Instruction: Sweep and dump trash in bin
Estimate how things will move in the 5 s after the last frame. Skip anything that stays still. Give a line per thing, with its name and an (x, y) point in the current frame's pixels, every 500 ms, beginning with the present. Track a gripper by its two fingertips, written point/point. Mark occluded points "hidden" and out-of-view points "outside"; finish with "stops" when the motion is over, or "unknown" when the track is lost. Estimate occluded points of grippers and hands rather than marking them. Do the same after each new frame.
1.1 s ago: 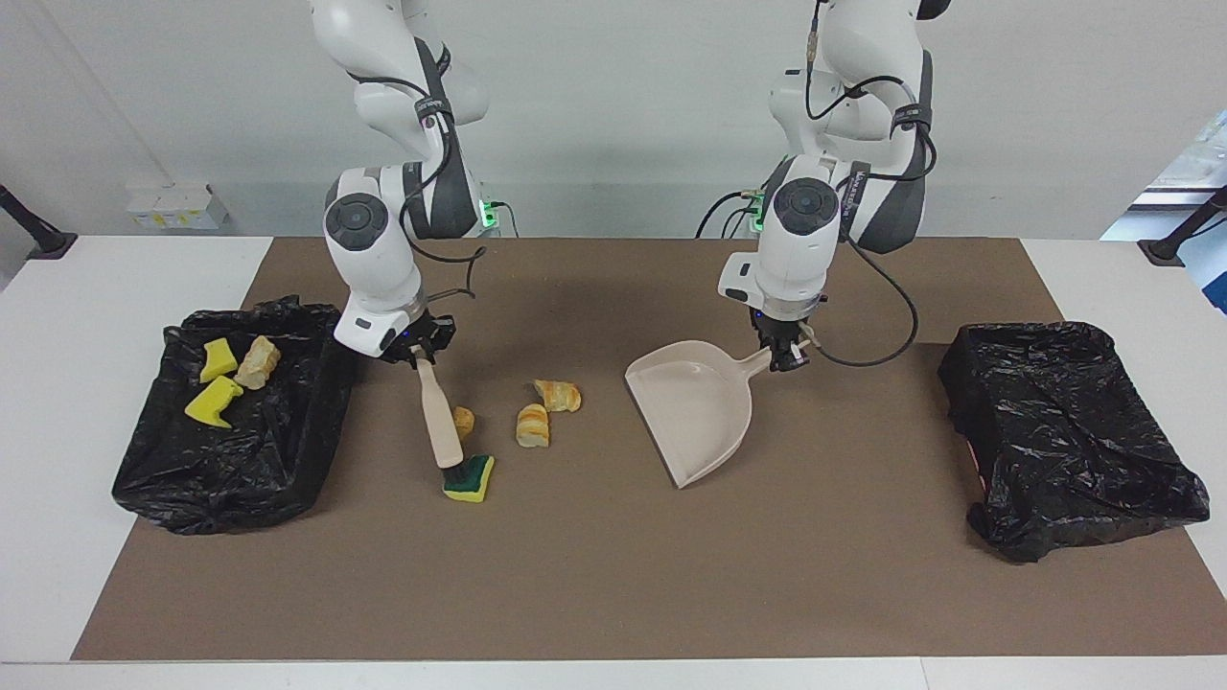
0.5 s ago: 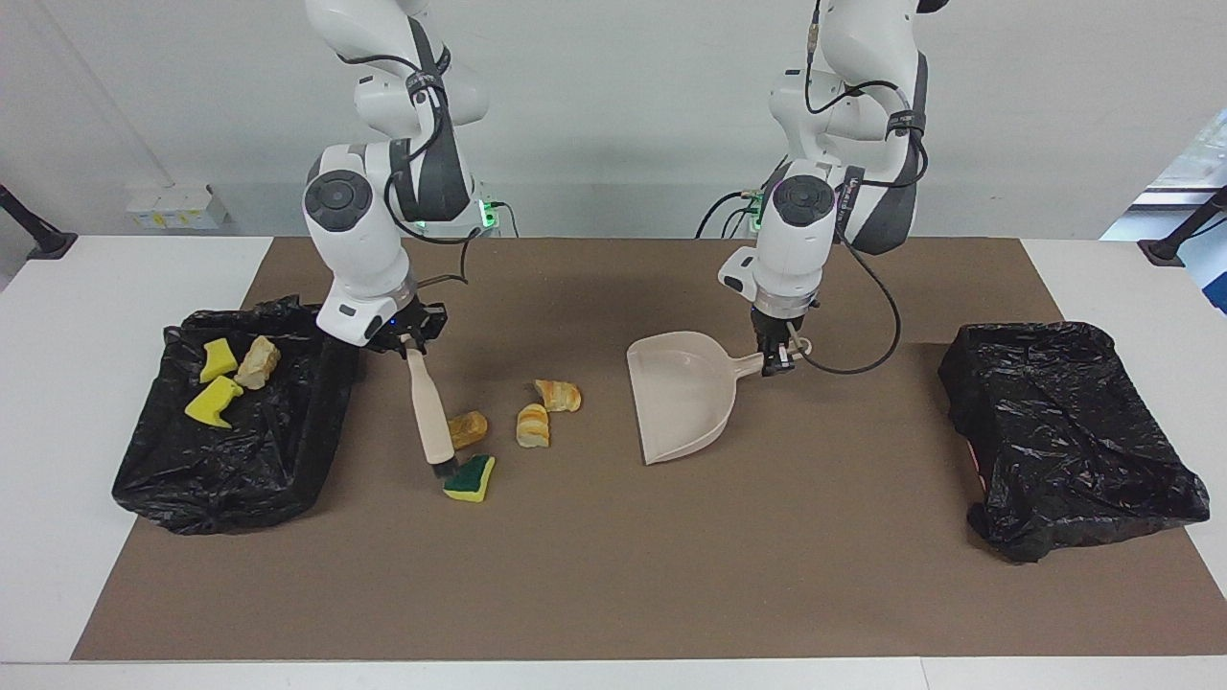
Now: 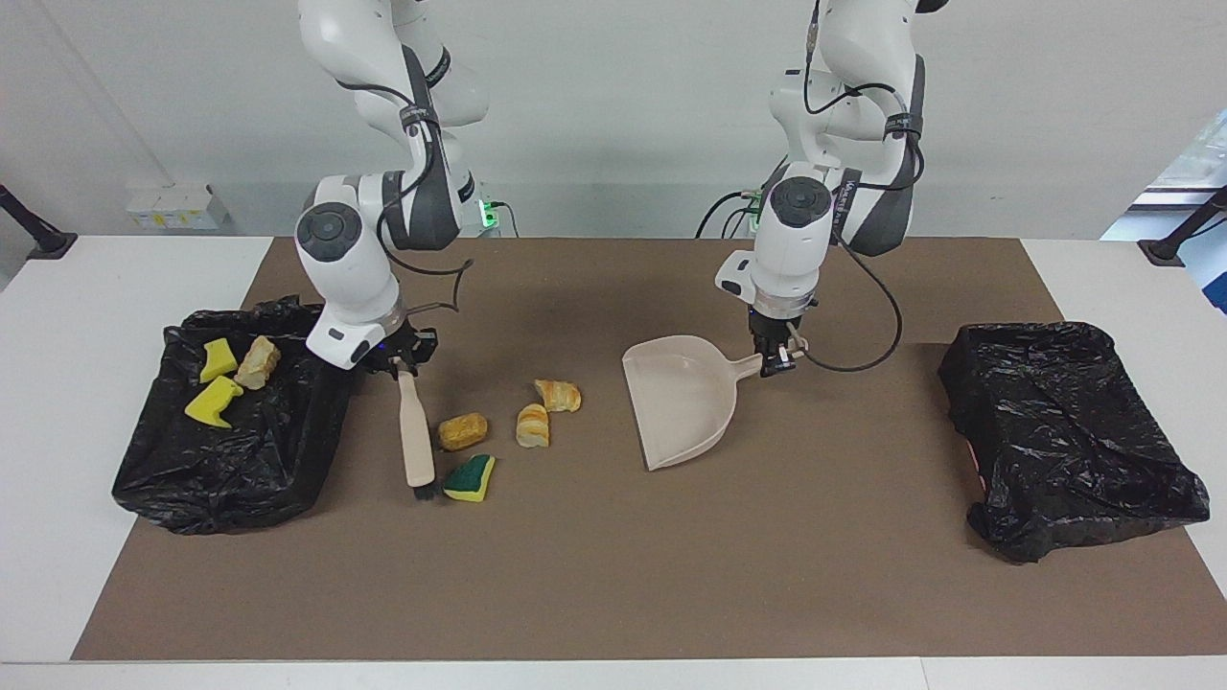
beige hand brush: (414, 433) (470, 437) (509, 426) (584, 386) (558, 372) (578, 348) (640, 305) (648, 305) stops
beige dustpan: (683, 397) (673, 402) (666, 399) (668, 393) (694, 397) (786, 409) (931, 398) (1048, 392) (1113, 391) (1137, 389) (1143, 383)
green and yellow sponge: (468, 479) (503, 466) (540, 453) (636, 420) (686, 424) (777, 436) (928, 427) (1050, 423) (1103, 425) (1102, 437) (1081, 456)
golden brown bread roll: (462, 431) (501, 416) (540, 403) (629, 382) (684, 385) (775, 396) (916, 387) (1025, 381) (1073, 383) (1068, 392) (1044, 409)
striped bread piece: (533, 426) (535, 424) (565, 424) (669, 407) (719, 408) (814, 421) (962, 411) (1081, 402) (1132, 399) (1120, 405) (1084, 417)
small croissant: (558, 395) (562, 395) (579, 388) (649, 368) (698, 366) (786, 378) (925, 369) (1028, 362) (1072, 358) (1074, 364) (1065, 378)
robot's left gripper: (758, 360)/(765, 375) (742, 353)/(751, 366) (733, 347)/(742, 360) (744, 351)/(751, 364) (775, 363)/(782, 377) (875, 376)/(884, 391) (1036, 360)/(1050, 376) (1170, 340)/(1188, 355) outside outside outside
robot's right gripper: (406, 384)/(421, 380) (468, 380)/(482, 377) (553, 349)/(567, 346) (604, 321)/(617, 318) (543, 317)/(557, 315) (567, 296)/(581, 295) (627, 260)/(640, 259) (631, 266)/(643, 265) (619, 264)/(655, 264) (547, 270)/(603, 265) (429, 290)/(492, 280)

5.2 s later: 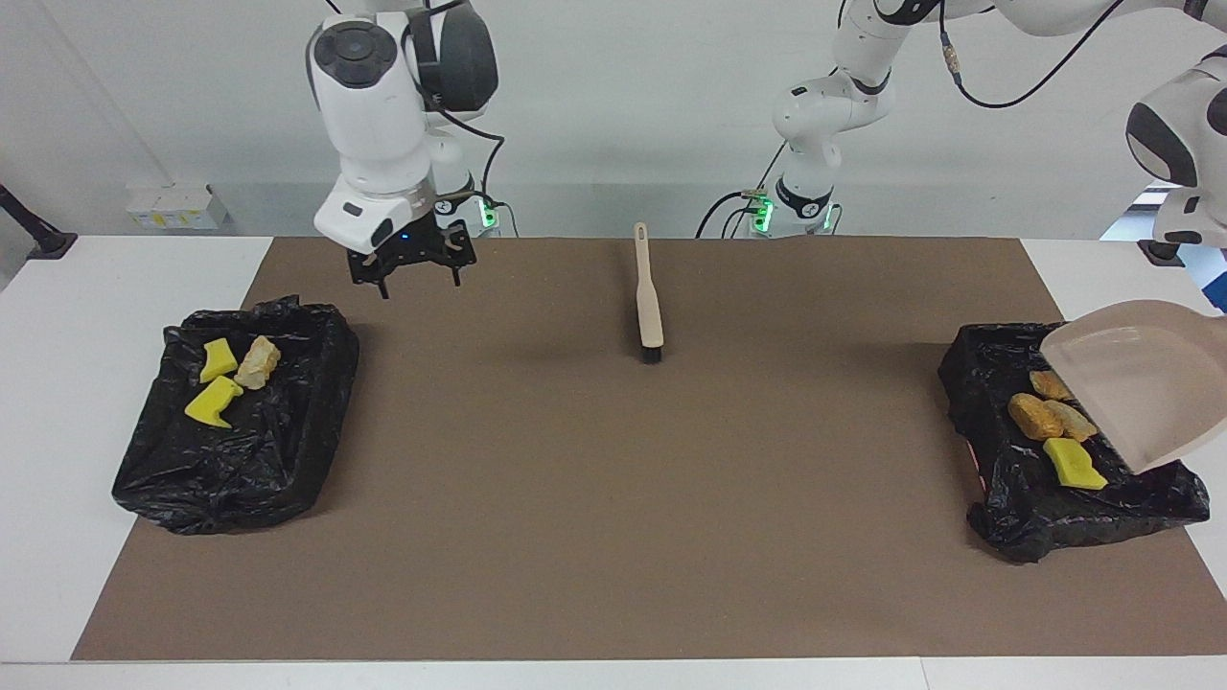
beige dustpan: (1145, 381) (987, 419) (833, 456) (732, 470) (671, 464) (647, 458) stops
robot's left gripper: outside (1077, 359)/(1093, 375) (903, 389)/(918, 404) (758, 385)/(776, 394) (678, 379)/(697, 381) (637, 380)/(655, 380) (636, 382)/(664, 383) (671, 365)/(717, 365) (795, 320)/(855, 324) (899, 249)/(966, 256) (953, 230)/(1027, 238)
robot's right gripper: (376, 294)/(442, 282) (290, 257)/(362, 250) (304, 244)/(375, 238) (294, 243)/(365, 238) (274, 244)/(345, 244) (271, 251)/(342, 255) stops

